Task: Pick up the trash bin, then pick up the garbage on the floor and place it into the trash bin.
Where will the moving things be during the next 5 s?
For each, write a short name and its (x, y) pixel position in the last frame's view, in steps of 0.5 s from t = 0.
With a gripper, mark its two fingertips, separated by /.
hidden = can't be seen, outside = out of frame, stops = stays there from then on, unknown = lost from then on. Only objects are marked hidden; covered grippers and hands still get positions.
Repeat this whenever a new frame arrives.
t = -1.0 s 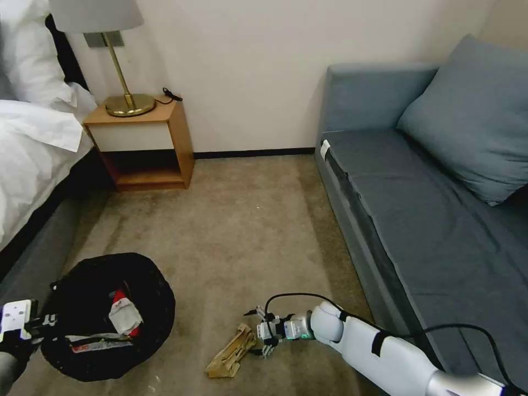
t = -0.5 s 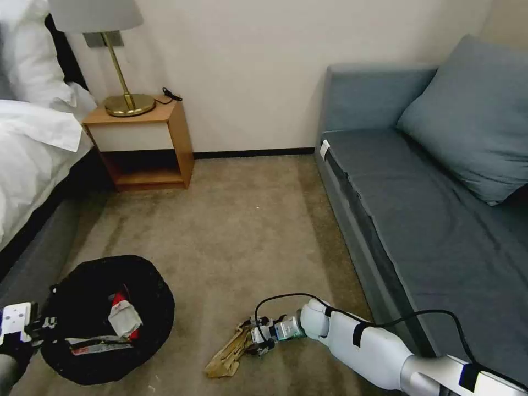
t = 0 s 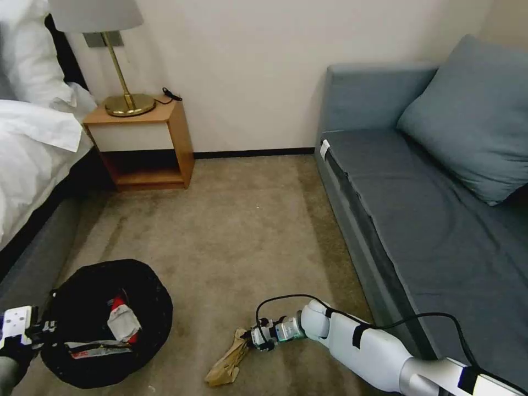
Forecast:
trash bin with black liner: (106, 324) (106, 325) (101, 329) (106, 326) (107, 327) (106, 325) (106, 324) (102, 319) (95, 311) (95, 319) (92, 322)
crumpled brown paper bag: (228, 360) (224, 338) (199, 271) (118, 282) (87, 299) (84, 321) (102, 337) (116, 334) (118, 319) (117, 321) (113, 318)
robot's left gripper: (58, 312)/(60, 312) (58, 314)/(59, 314) (54, 319)/(56, 318) (58, 316)/(59, 316) (60, 315)/(62, 315) (60, 313)/(61, 313) (58, 313)/(60, 313) (58, 311)/(59, 310) (45, 310)/(46, 309) (51, 330)/(52, 329) (41, 340)/(49, 335)
robot's right gripper: (242, 337)/(244, 344) (243, 329)/(243, 329) (206, 281)/(206, 281) (142, 291)/(141, 291) (122, 301)/(121, 303) (135, 291)/(119, 315) (148, 276)/(119, 316) (172, 258)/(144, 293) (236, 229)/(204, 254) (341, 224)/(301, 238) (359, 235)/(318, 246)

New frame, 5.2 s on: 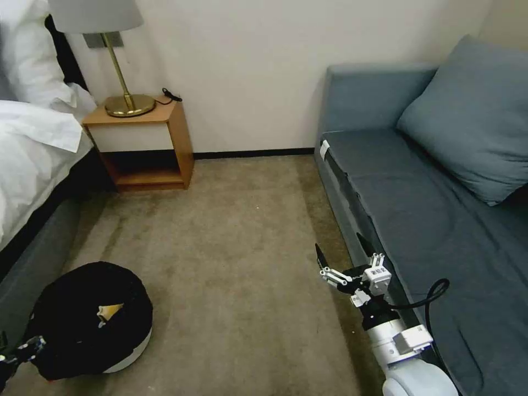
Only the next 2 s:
robot's left gripper: (28, 344)/(47, 333) (3, 328)/(54, 310) (45, 260)/(100, 253) (97, 260)/(148, 256) (107, 264)/(157, 263)
robot's right gripper: (359, 236)/(318, 246) (359, 238)/(319, 247) (378, 251)/(335, 259) (361, 256)/(318, 265) (359, 256)/(316, 265)

